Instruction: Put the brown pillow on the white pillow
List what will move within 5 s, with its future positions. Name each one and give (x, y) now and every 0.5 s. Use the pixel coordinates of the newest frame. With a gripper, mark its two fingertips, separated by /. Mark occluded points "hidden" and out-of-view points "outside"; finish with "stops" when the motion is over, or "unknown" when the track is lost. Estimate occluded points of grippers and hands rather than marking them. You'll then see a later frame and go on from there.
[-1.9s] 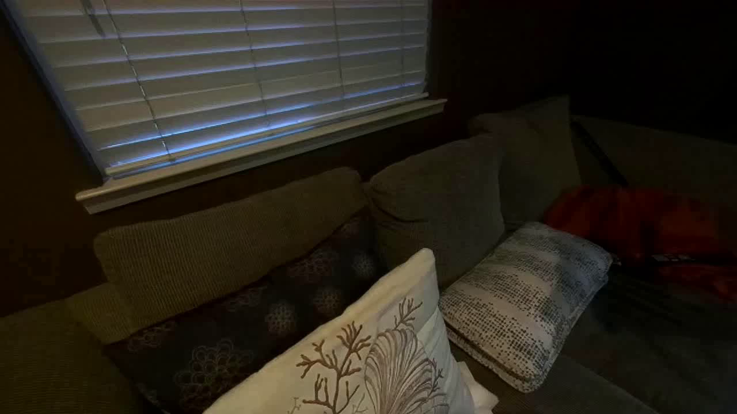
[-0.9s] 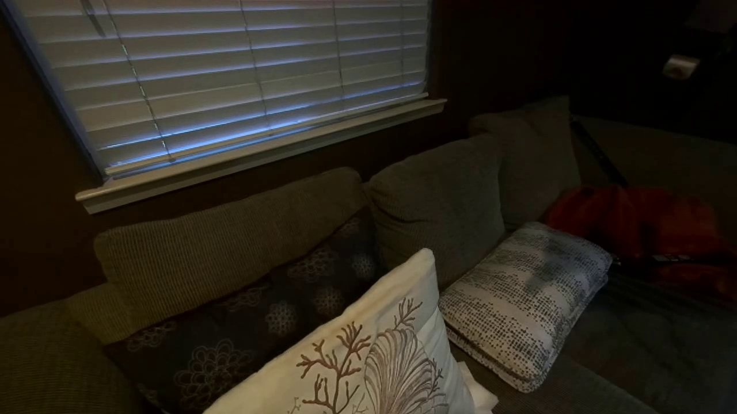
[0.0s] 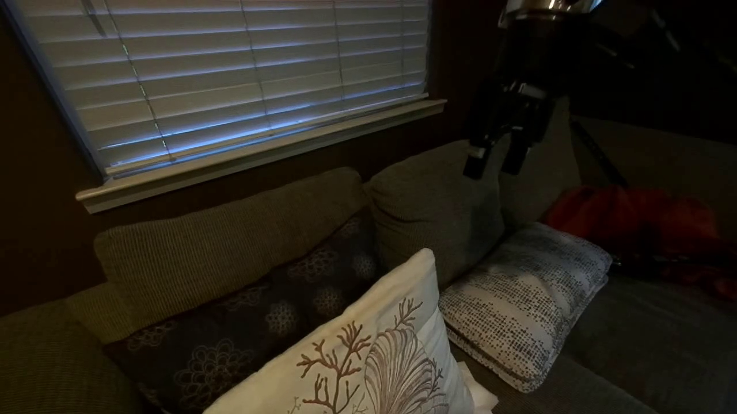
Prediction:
black robot gripper: (471, 176)/(509, 173) (435, 206)/(473, 194) (432, 206)/(471, 195) (413, 215)/(453, 204) (382, 224)/(427, 213) (361, 236)/(404, 220) (343, 243)/(383, 226) (330, 247)/(372, 229) (326, 247)/(365, 230) (332, 249)/(354, 238) (335, 248)/(346, 242)

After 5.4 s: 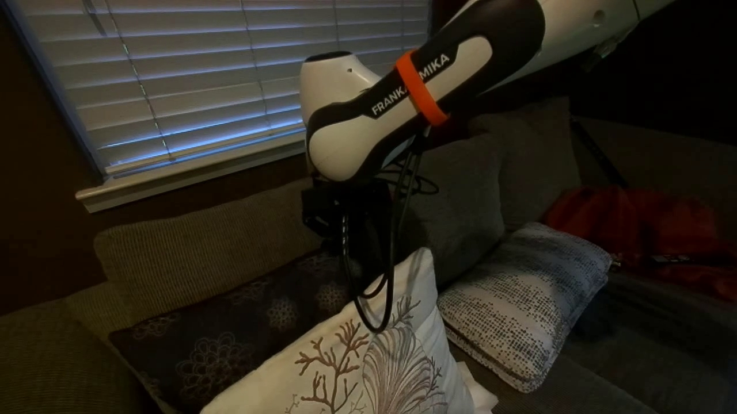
dark brown floral pillow: (274, 325) (273, 321) (283, 316) (305, 290) (321, 276) (337, 261) (366, 246) (431, 227) (456, 242) (456, 251) (461, 248)
cream coral-print pillow: (357, 371) (358, 370) (364, 371) (369, 372) (368, 372) (366, 372) (362, 372) (352, 368) (336, 369) stops
black robot gripper: (334, 246)/(342, 241) (332, 237)/(340, 232) (341, 228)/(349, 224) (357, 209)/(365, 206) (370, 197)/(379, 194) (383, 185)/(392, 182) (406, 171)/(415, 169) (456, 153)/(465, 151) (467, 163)/(477, 161) (464, 179)/(473, 176) (479, 171)/(488, 168)

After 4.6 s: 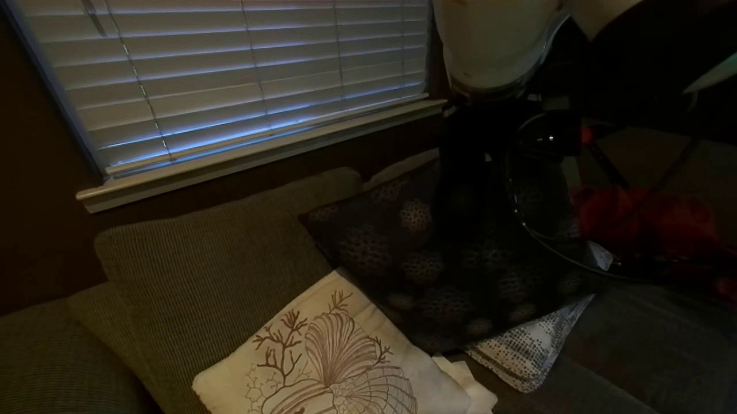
dark brown floral pillow: (456, 253) (463, 247) (468, 239) (472, 230) (479, 229) (485, 223) (491, 218) (498, 213) (502, 213) (502, 212) (495, 202)
black robot gripper: (463, 182)/(472, 179) (483, 168)/(492, 166) (503, 149)/(513, 147) (519, 126)/(528, 126) (525, 116)/(534, 116) (528, 114)/(537, 115) (531, 112)/(539, 113) (533, 111)/(541, 113) (531, 115)/(539, 117) (522, 123)/(530, 126) (510, 121)/(518, 123)

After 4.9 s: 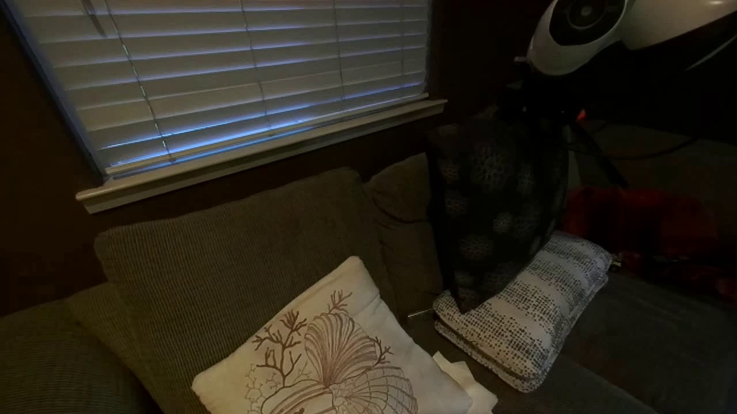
dark brown floral pillow: (495, 201) (492, 204) (489, 206) (485, 207) (481, 206) (476, 204) (471, 202) (481, 196) (492, 196) stops
black robot gripper: (511, 120)/(519, 122) (505, 126)/(513, 129) (497, 132)/(506, 135) (489, 133)/(497, 135) (483, 133)/(491, 135) (481, 130)/(489, 133) (479, 128)/(487, 130) (489, 118)/(500, 122) (489, 107)/(517, 119) (484, 102)/(521, 120) (481, 106)/(517, 125)

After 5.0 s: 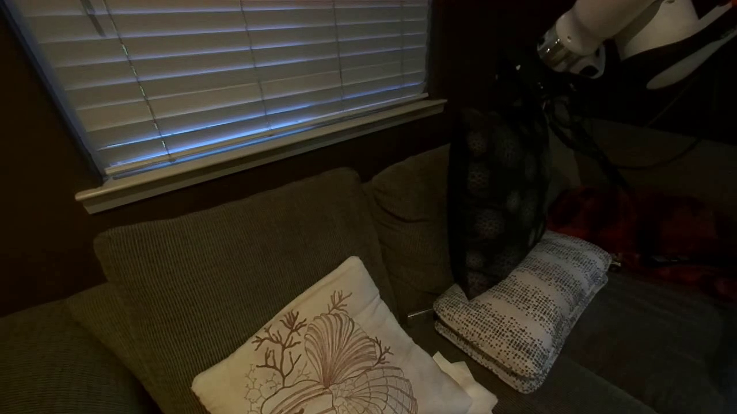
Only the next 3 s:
black robot gripper: (481, 106)/(517, 125) (477, 86)/(512, 109) (461, 99)/(496, 122) (445, 113)/(480, 137) (437, 122)/(472, 145) (450, 112)/(486, 134) (461, 105)/(497, 125)

